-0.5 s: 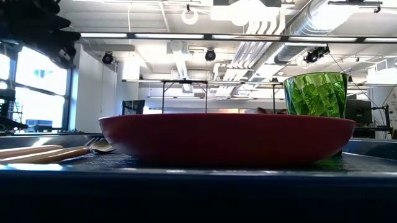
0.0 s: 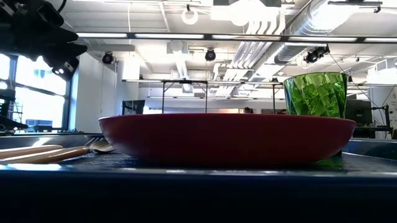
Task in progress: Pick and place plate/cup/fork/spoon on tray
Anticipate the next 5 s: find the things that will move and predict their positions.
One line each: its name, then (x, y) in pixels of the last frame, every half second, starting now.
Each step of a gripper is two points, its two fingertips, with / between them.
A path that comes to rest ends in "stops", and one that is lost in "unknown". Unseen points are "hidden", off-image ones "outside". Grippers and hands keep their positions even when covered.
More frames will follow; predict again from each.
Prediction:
robot's right gripper: outside outside outside/(311, 5) (323, 34)/(316, 43) (328, 40)/(319, 49) (321, 46)/(314, 55) stops

